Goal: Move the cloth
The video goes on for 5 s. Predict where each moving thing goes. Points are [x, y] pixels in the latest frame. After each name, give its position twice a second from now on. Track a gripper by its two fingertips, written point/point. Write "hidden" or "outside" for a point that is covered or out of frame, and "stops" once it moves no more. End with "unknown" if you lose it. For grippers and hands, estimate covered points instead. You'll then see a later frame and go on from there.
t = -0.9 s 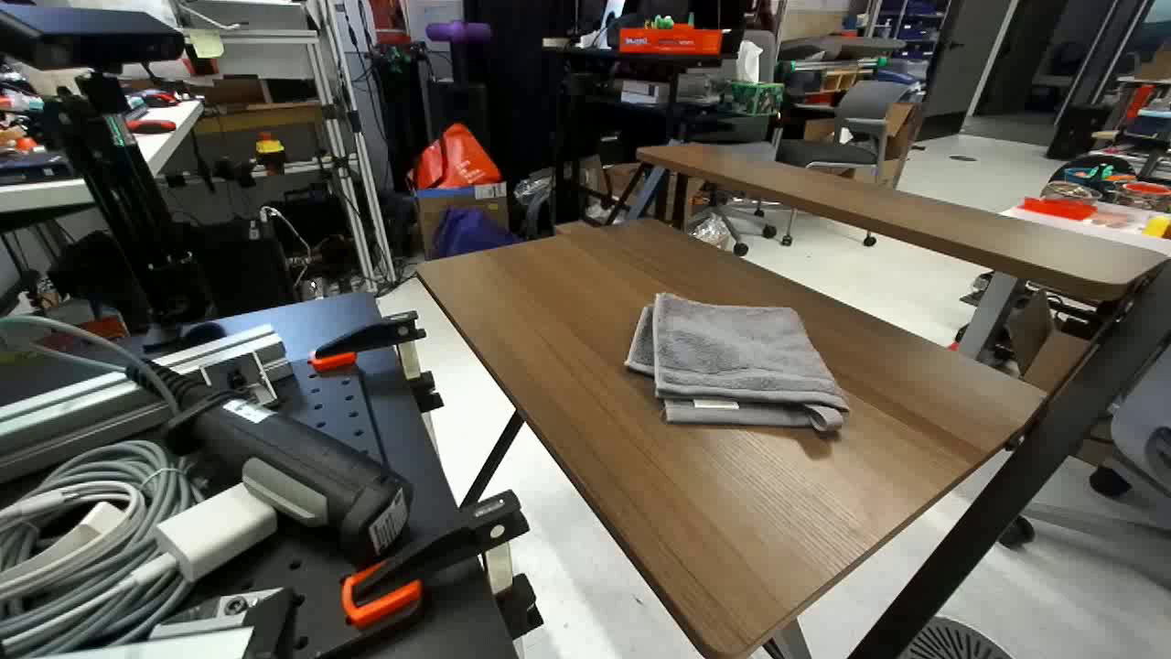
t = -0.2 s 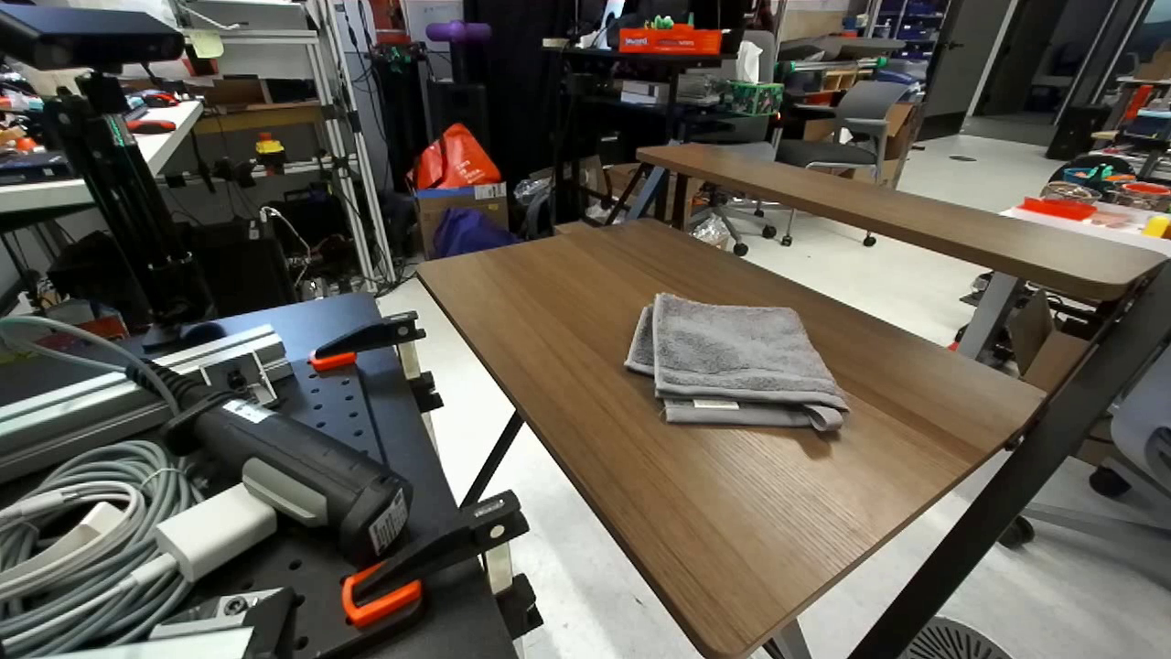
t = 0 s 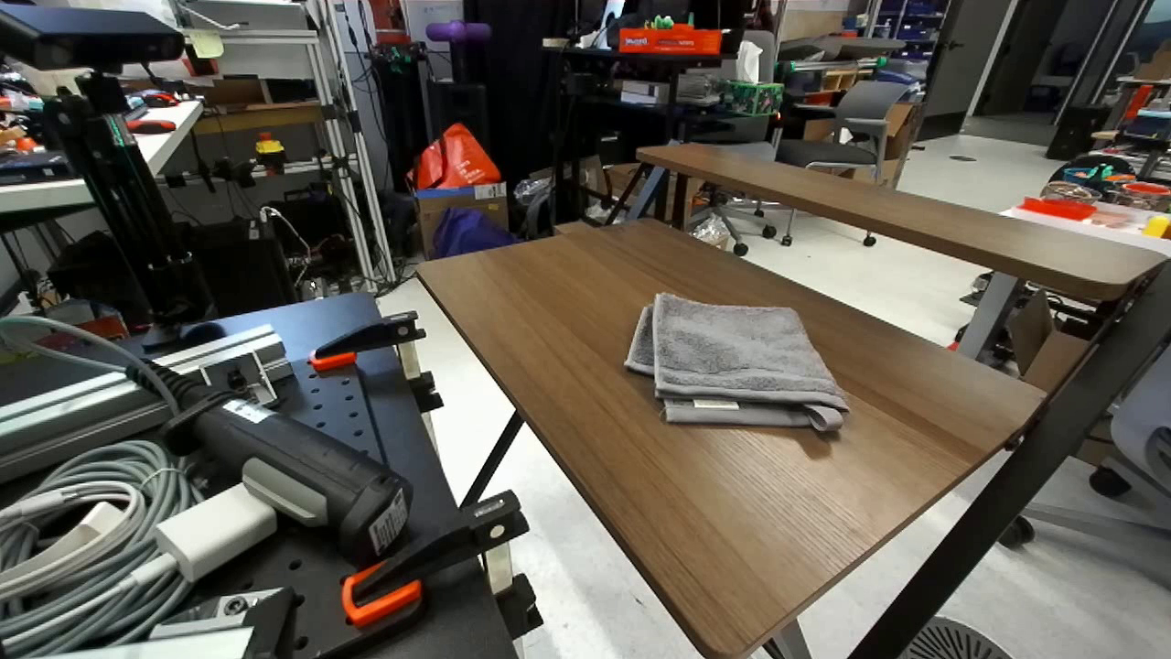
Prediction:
gripper: outside outside/[358, 44] [529, 308]/[482, 268] [637, 407]/[593, 355] [668, 431]/[623, 379] [668, 429]/[624, 377] [668, 429]/[624, 377] [668, 429]/[624, 377] [665, 425]/[621, 373] [689, 381]/[648, 332] [756, 311]/[707, 274]

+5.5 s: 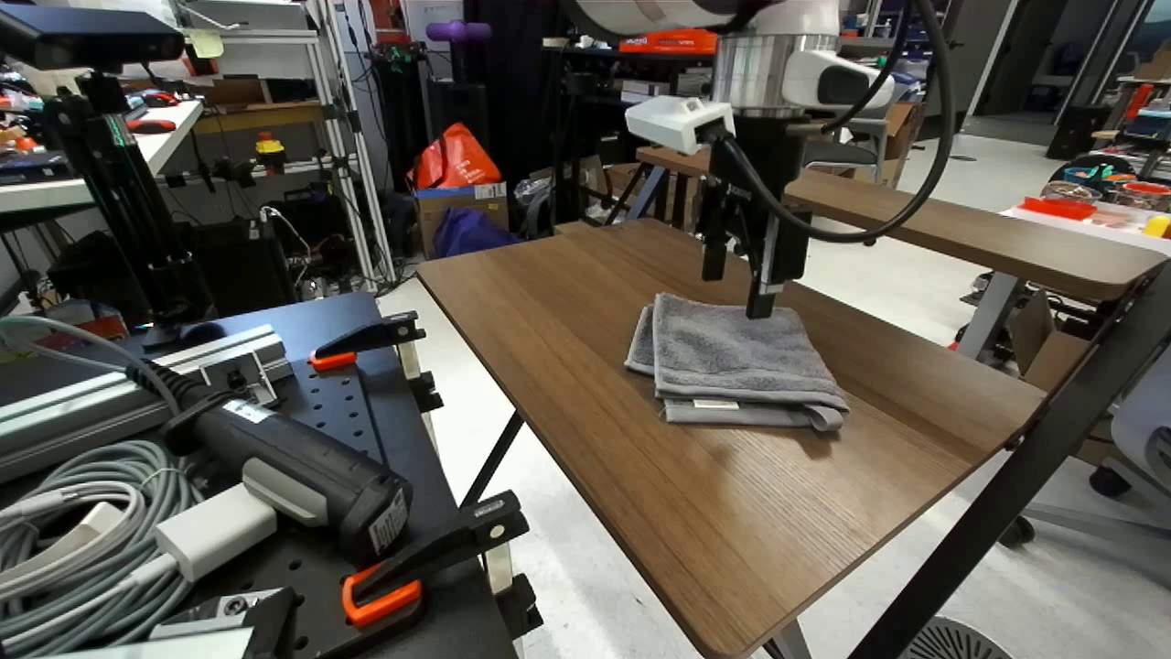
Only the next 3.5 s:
folded gray cloth: [736, 362] [734, 361] [708, 346] [656, 313] [611, 283] stops
gripper: [758, 316]/[714, 282] [754, 366]/[714, 330] [727, 351]/[689, 321] [668, 308]/[629, 293] [624, 272]/[586, 266] [630, 254]/[593, 249] [631, 242]/[596, 239] unknown

